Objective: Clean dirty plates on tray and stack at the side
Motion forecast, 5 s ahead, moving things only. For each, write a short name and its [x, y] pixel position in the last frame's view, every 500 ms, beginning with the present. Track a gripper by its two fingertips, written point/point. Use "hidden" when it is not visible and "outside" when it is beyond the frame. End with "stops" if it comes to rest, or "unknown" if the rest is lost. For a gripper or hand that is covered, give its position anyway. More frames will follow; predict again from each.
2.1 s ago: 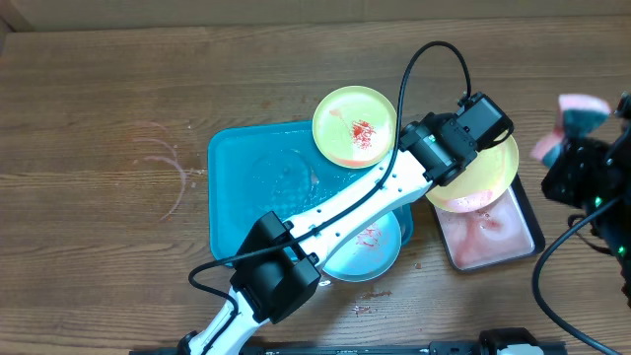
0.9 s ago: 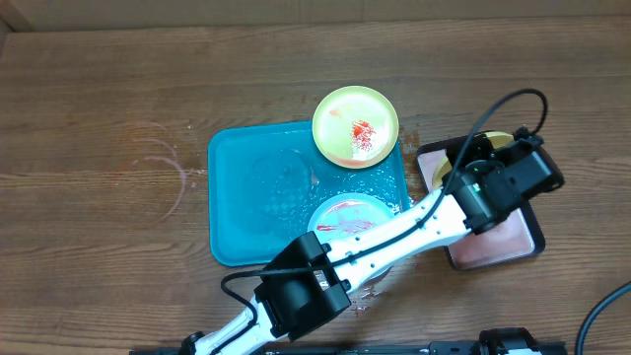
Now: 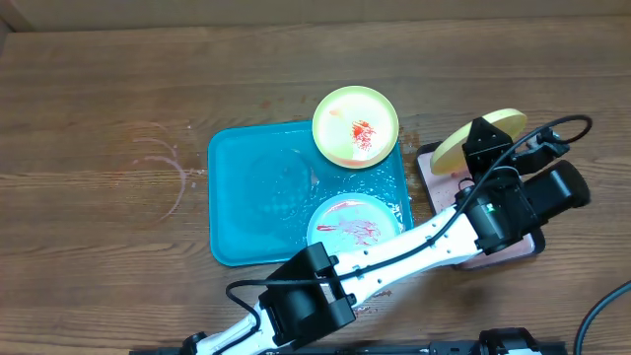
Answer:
yellow plate: [478, 141] [476, 141] [475, 146] [472, 163] [452, 136] [337, 61] [205, 63] [168, 93] [154, 126] [141, 159] [137, 166]
pink and green sponge: hidden hidden hidden hidden hidden [618, 116] [551, 95] [530, 91] [524, 92] [518, 93] [516, 98]
robot's left gripper: [476, 119]/[476, 119] [475, 119]/[475, 119] [476, 119]/[476, 119] [472, 138]/[472, 139] [455, 111]/[455, 111] [299, 48]/[299, 48] [149, 71]/[149, 71] [115, 164]/[116, 164] [107, 201]/[116, 187] [119, 158]/[134, 141] [267, 111]/[310, 111]
robot's right gripper: outside outside outside outside outside outside [543, 106]/[543, 106] [520, 108]/[521, 108] stops

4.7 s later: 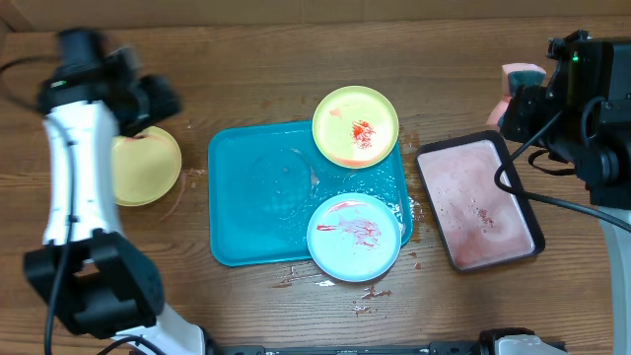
yellow plate: [355, 126] [355, 126] [355, 126] [355, 126] [344, 133] [330, 141] [317, 150] [323, 165] stops
pink and green sponge: [517, 94] [515, 101] [515, 104] [514, 104] [493, 106] [466, 110] [440, 113] [370, 131] [344, 155] [315, 174] [313, 178]
robot's left gripper: [166, 114]/[195, 100] [312, 127]/[337, 131] [298, 132]/[318, 130] [300, 129]/[319, 126] [320, 140]/[325, 139] [300, 148]/[300, 148] [276, 150]/[276, 150] [283, 171]/[283, 171] [277, 169]/[278, 169] stops
robot's right gripper: [517, 108]/[518, 108] [517, 115]/[517, 115] [517, 116]/[517, 116] [516, 116]/[517, 117] [512, 117]/[513, 117] [507, 120]/[508, 120] [442, 122]/[442, 122] [369, 133]/[369, 133] [347, 157]/[347, 157] [311, 181]/[311, 181] [306, 171]/[306, 172]

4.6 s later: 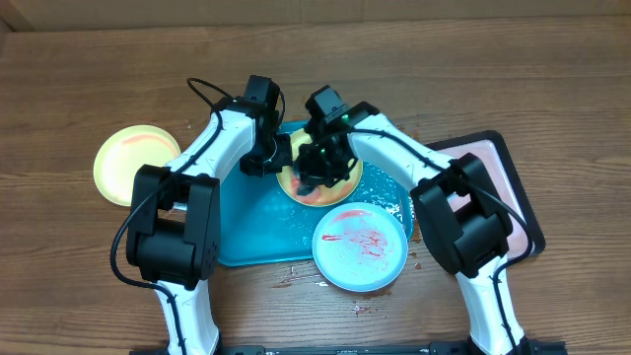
yellow plate: [319, 166] [319, 166] [319, 166] [320, 166] [320, 166] [321, 169] [316, 172] [314, 171] [318, 169] [323, 168] [308, 147]
pink and green sponge: [309, 177] [314, 178] [318, 178] [321, 171] [318, 151] [344, 163] [322, 174] [304, 169] [324, 166] [345, 163] [354, 137]
robot's left gripper: [278, 169]/[278, 169] [279, 169]/[279, 169] [280, 169]/[281, 169] [279, 170]/[279, 170] [279, 170]/[279, 170] [281, 172]/[281, 172] [274, 173]/[275, 173] [274, 171]/[274, 171] [282, 170]/[282, 170] [281, 170]/[282, 170] [265, 149]/[265, 149]
robot's right gripper: [303, 182]/[303, 182] [316, 164]/[316, 164] [348, 165]/[349, 165] [301, 183]/[302, 183] [326, 149]/[326, 149] [353, 170]/[353, 171] [315, 182]/[315, 182] [302, 162]/[302, 162] [344, 150]/[344, 150] [346, 167]/[346, 167] [359, 140]/[359, 140]

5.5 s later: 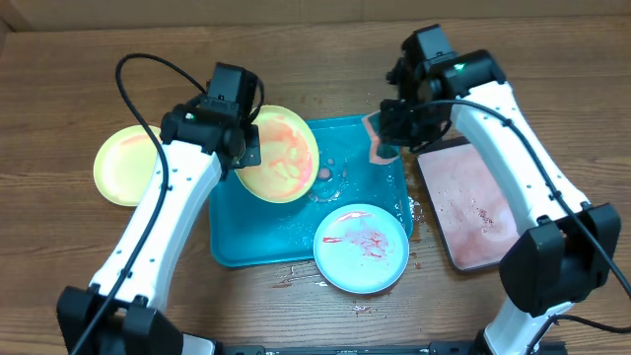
yellow plate: [275, 154] [271, 149] [266, 139] [260, 116] [256, 116] [243, 111] [240, 110] [255, 117] [259, 125] [263, 129] [275, 132]
pink and green sponge: [381, 138] [418, 150] [451, 161] [475, 161] [480, 165] stops
robot's left gripper: [231, 153]/[231, 153] [241, 147]/[242, 147] [235, 135]/[236, 135] [234, 106]/[234, 107] [233, 104]/[234, 104] [230, 94]/[230, 94] [226, 93]/[226, 93] [261, 110]/[261, 110] [267, 120]/[267, 120] [251, 113]/[251, 113] [240, 112]/[240, 112]
robot's right gripper: [387, 140]/[387, 140] [422, 151]/[422, 151] [453, 156]/[453, 156] [478, 156]/[479, 156] [484, 160]/[484, 160] stops

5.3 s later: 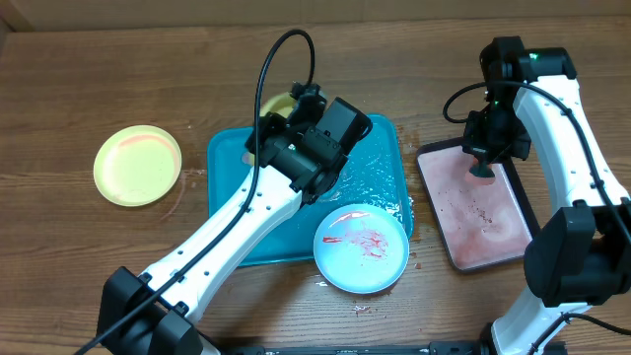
yellow plate: [282, 134] [277, 137] [271, 141] [266, 144] [163, 156] [129, 176] [134, 170] stops
robot's left gripper: [251, 121]/[251, 121] [237, 123]/[237, 123] [230, 124]/[231, 124] [219, 148]/[220, 148] [123, 179]/[123, 179] [84, 215]/[84, 215] [110, 206]/[110, 205] [102, 214]/[110, 198] [133, 159]/[147, 148] [281, 192]/[303, 197] [313, 199]/[333, 205]

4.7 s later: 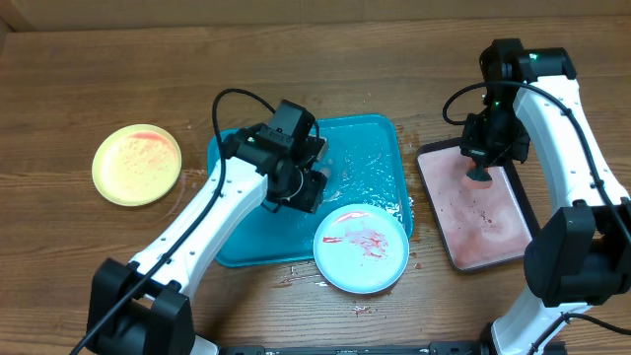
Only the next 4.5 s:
light blue plate: [361, 248] [361, 248] [361, 248] [367, 249] [368, 216] [347, 198] [335, 181] [335, 172] [356, 183] [353, 177]
pink and green sponge: [477, 171] [476, 172] [476, 172] [476, 172] [476, 172] [475, 170] [473, 169] [456, 157] [383, 141] [367, 156]
robot's left gripper: [298, 196]/[320, 202] [321, 205]/[339, 211] [329, 209]/[347, 218] [337, 221]/[338, 222] [325, 207]/[326, 207] [292, 201]/[296, 199] [281, 180]/[296, 178] [292, 177]/[293, 177] [316, 181]/[316, 181] [310, 180]/[310, 179]
robot's right gripper: [481, 165]/[481, 166] [480, 166]/[480, 166] [479, 166]/[480, 166] [479, 166]/[479, 166] [479, 166]/[479, 166] [478, 163]/[479, 163] [476, 163]/[476, 163] [455, 158]/[455, 158] [385, 144]/[385, 144] [369, 157]/[369, 157]

